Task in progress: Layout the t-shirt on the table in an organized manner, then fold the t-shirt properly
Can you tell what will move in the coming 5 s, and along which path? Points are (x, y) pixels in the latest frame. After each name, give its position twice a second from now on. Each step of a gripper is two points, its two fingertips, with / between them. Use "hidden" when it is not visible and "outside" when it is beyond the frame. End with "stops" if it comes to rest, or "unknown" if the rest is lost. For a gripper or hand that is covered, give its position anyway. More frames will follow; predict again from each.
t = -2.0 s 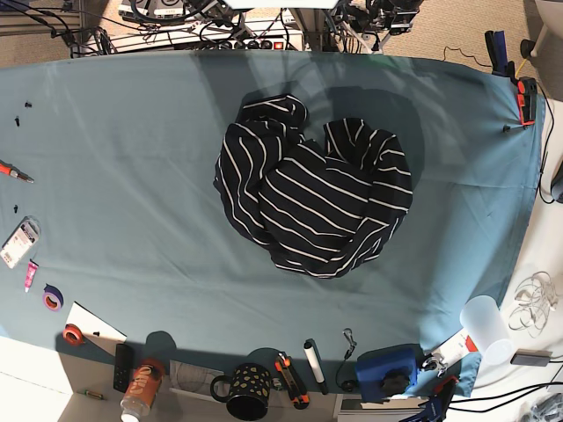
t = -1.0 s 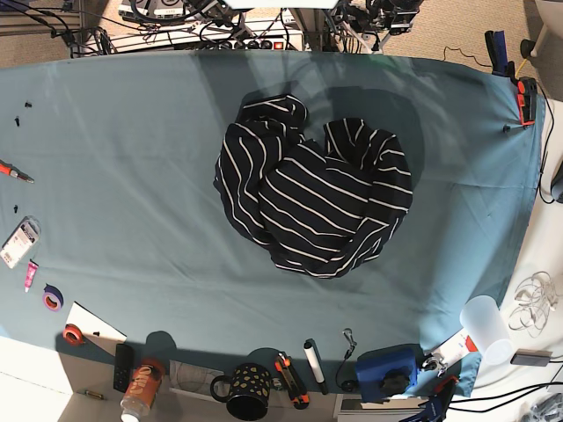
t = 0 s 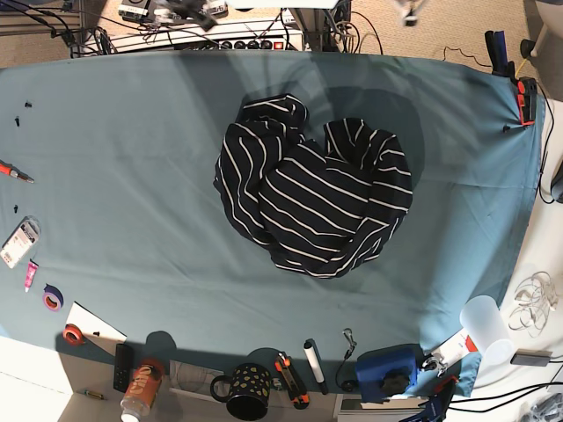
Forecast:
dark striped t-shirt: (311, 190) (311, 190) (311, 190) (311, 190) (311, 190) (311, 190) (311, 190) (305, 192) (284, 197) (274, 198) (269, 197)
robot's left gripper: outside outside outside (475, 54)/(475, 54) (463, 92)/(460, 91) (473, 98)/(451, 93) (473, 98)/(451, 93) (473, 98)/(451, 93) (468, 98)/(447, 91) (425, 137)/(403, 125) (389, 156)/(357, 141)
robot's right gripper: outside outside (156, 1)/(155, 2) (139, 75)/(138, 75) (141, 93)/(120, 105) (225, 94)/(206, 108) (271, 131)/(252, 145) (247, 146)/(246, 147) (177, 200)/(176, 200) (121, 185)/(120, 185) (144, 166)/(129, 168)

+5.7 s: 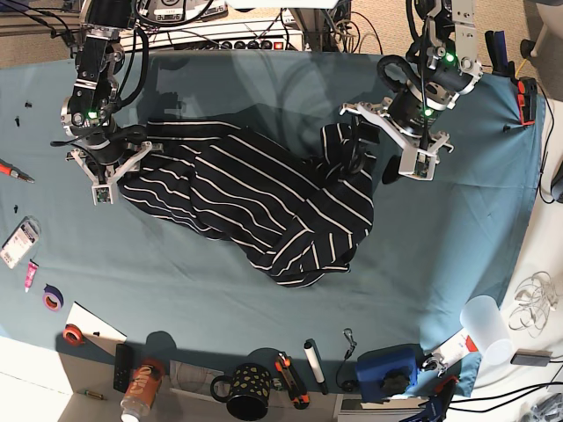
dark striped t-shirt: (263, 196) (261, 197) (267, 206) (284, 221) (287, 221) (287, 220) (287, 220) (287, 220) (287, 220) (313, 218) (346, 216)
robot's left gripper: (387, 183)/(354, 174) (373, 184)/(351, 176) (395, 282)/(393, 282) (431, 351)/(429, 350) (429, 354)/(402, 352) (406, 309)/(381, 302) (421, 224)/(396, 225) (361, 211)/(337, 213) (342, 225)/(317, 225) (328, 220)/(327, 220) (456, 280)/(455, 280)

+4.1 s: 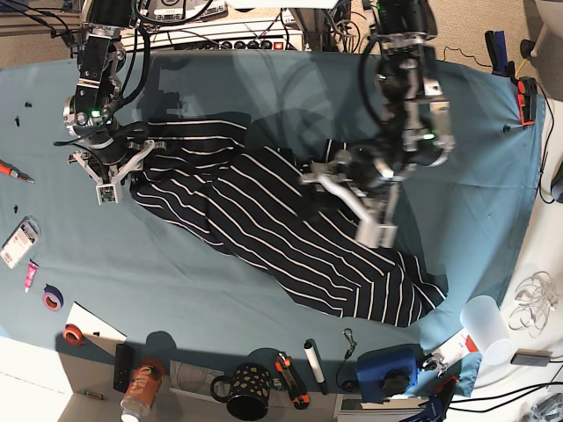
dark striped t-shirt: (287, 220) (320, 218) (353, 215) (384, 214) (394, 214) (396, 214) (366, 220) (328, 229) (287, 233) (266, 229) (267, 229)
robot's left gripper: (330, 222)/(304, 221) (345, 230)/(344, 230) (479, 293)/(478, 293) (496, 299)/(495, 299) (502, 298)/(489, 296) (502, 298)/(489, 296) (485, 249)/(473, 247) (441, 203)/(422, 190) (444, 192)/(424, 178) (410, 199)/(386, 186) (398, 206)/(386, 201)
robot's right gripper: (142, 170)/(128, 171) (142, 172)/(127, 174) (143, 172)/(128, 173) (201, 162)/(188, 169) (311, 135)/(300, 146) (315, 144)/(314, 145) (237, 232)/(236, 232) (139, 250)/(138, 250) (67, 242)/(66, 242) (60, 232)/(59, 232) (65, 218)/(64, 218)

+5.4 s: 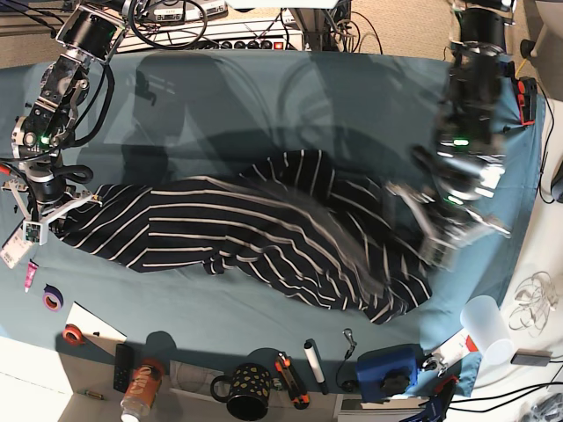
dark striped t-shirt: (268, 229) (304, 239) (298, 243) (285, 244) (287, 244) (288, 244) (288, 244) (290, 236) (309, 220) (323, 210) (324, 209)
robot's left gripper: (439, 256)/(436, 254) (538, 307)/(533, 306) (474, 357)/(470, 356) (459, 376)/(434, 370) (424, 288)/(400, 277) (373, 205)/(350, 202) (354, 208)/(341, 207) (340, 181)/(339, 181) (433, 171)/(431, 171) (456, 187)/(437, 183) (461, 182)/(442, 179)
robot's right gripper: (64, 222)/(63, 222) (61, 216)/(60, 216) (71, 203)/(70, 202) (65, 204)/(64, 204) (64, 205)/(63, 205) (65, 203)/(64, 203) (67, 203)/(66, 203) (67, 206)/(66, 206) (69, 207)/(68, 206) (68, 206)/(67, 206) (124, 182)/(118, 183)

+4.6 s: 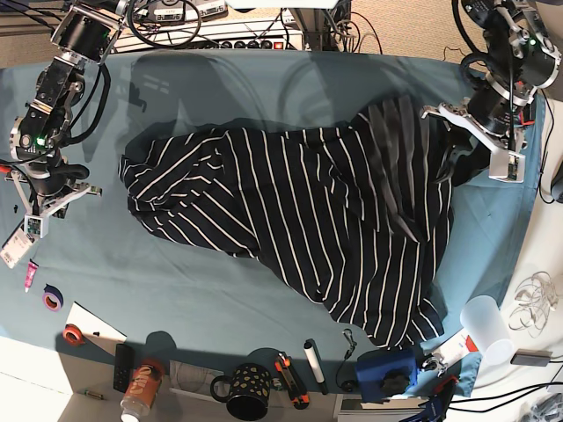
dark striped t-shirt: (324, 209) (324, 209) (324, 209) (324, 209) (324, 209) (324, 209) (320, 211) (311, 214) (307, 215) (293, 215) (276, 215)
robot's left gripper: (459, 185)/(440, 182) (454, 179)/(435, 176) (451, 172)/(433, 169) (451, 172)/(433, 169) (451, 172)/(433, 169) (451, 172)/(433, 169) (453, 177)/(435, 174) (434, 154)/(416, 149) (415, 146)/(397, 143) (415, 147)/(398, 144) (380, 126)/(367, 123)
robot's right gripper: (68, 206)/(67, 206) (136, 173)/(123, 176) (171, 139)/(159, 141) (117, 143)/(117, 143) (143, 136)/(129, 138) (182, 167)/(166, 170) (177, 192)/(176, 192) (94, 214)/(93, 214) (89, 207)/(88, 207) (32, 205)/(31, 205) (33, 204)/(32, 204)

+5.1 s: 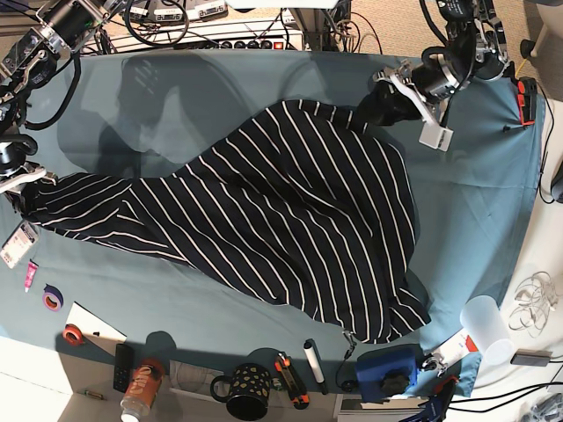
dark striped t-shirt: (276, 215) (276, 215) (276, 215) (276, 215) (276, 215) (276, 215) (283, 212) (299, 207) (291, 221) (290, 249) (273, 315)
robot's left gripper: (377, 127)/(364, 124) (368, 129)/(356, 128) (366, 131)/(353, 128) (380, 131)/(366, 128) (367, 132)/(354, 131) (340, 134)/(339, 133) (376, 112)/(375, 112) (427, 126)/(426, 126) (445, 161)/(444, 160) (454, 272)/(452, 272) (416, 392)/(414, 391)
robot's right gripper: (33, 204)/(32, 204) (33, 204)/(32, 204) (33, 204)/(32, 204) (33, 204)/(33, 204) (35, 202)/(34, 202) (35, 202)/(34, 202) (35, 202)/(34, 202) (45, 209)/(44, 209) (37, 198)/(36, 198) (73, 260)/(73, 260) (76, 388)/(75, 387)

